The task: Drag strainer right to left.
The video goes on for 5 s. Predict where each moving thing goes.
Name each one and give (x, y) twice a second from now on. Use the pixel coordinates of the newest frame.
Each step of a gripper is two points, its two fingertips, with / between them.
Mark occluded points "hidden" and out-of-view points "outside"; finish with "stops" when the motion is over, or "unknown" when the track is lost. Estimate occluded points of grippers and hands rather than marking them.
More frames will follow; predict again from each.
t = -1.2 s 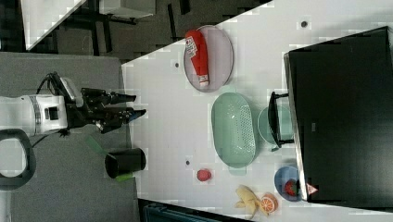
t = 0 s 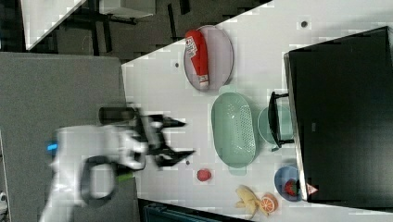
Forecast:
green oval strainer: (234, 130) (234, 130) (234, 130) (231, 132) (219, 134) (203, 132) (190, 134) (182, 138) (173, 138) (165, 139) (160, 139)
black robot gripper: (186, 124)/(195, 151) (202, 121)/(209, 147) (218, 118)/(223, 143) (225, 121)/(228, 145) (214, 125)/(217, 148) (198, 122)/(202, 144) (187, 123)/(190, 144) (181, 127)/(183, 148) (172, 129)/(174, 148) (164, 130)/(165, 149) (146, 125)/(150, 145)

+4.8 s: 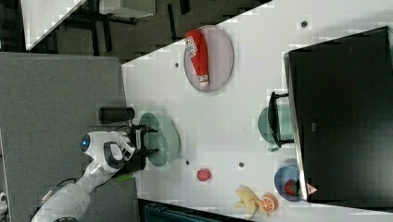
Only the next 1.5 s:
black robot gripper: (158, 131)/(160, 150) (127, 116)/(135, 137) (102, 104)/(117, 128) (149, 109)/(171, 149)

